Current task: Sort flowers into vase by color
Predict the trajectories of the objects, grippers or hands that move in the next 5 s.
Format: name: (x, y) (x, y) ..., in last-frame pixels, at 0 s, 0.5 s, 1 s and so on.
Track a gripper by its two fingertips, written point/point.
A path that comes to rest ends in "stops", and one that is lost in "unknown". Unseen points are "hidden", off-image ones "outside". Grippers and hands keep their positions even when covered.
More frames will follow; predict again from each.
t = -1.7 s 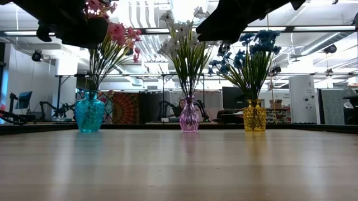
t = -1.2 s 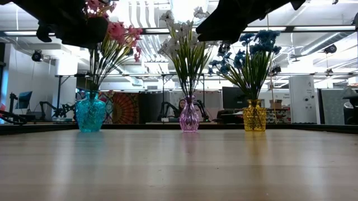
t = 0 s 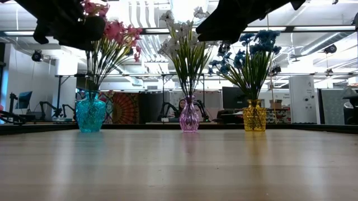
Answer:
robot's left gripper: (90, 49)/(92, 49) (90, 51)/(92, 51) (89, 52)/(92, 52) (85, 54)/(95, 53) (80, 57)/(93, 59) (72, 52)/(85, 56) (64, 49)/(75, 53) (65, 42)/(75, 42) (53, 44)/(60, 39) (71, 23)/(75, 12) outside
robot's right gripper: (197, 32)/(198, 39) (197, 32)/(198, 39) (197, 32)/(198, 39) (197, 32)/(198, 39) (198, 35)/(200, 42) (199, 36)/(200, 43) (199, 36)/(201, 43) (199, 37)/(201, 44) (208, 31)/(209, 38) (230, 10)/(227, 18) (257, 3)/(251, 12)

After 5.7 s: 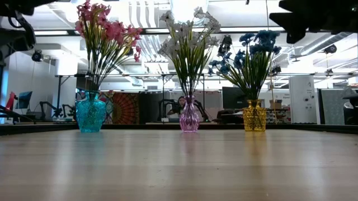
robot's left gripper: outside outside outside outside outside (69, 5)/(69, 5) (59, 17)/(59, 17) (62, 35)/(62, 35) (62, 38)/(62, 38) stops
robot's right gripper: (278, 6)/(270, 16) (280, 4)/(271, 15) (280, 7)/(271, 17) (284, 10)/(275, 20) (287, 13)/(277, 23) (292, 14)/(282, 24) (293, 20)/(283, 30) (291, 35)/(281, 41) (290, 37)/(280, 47) stops

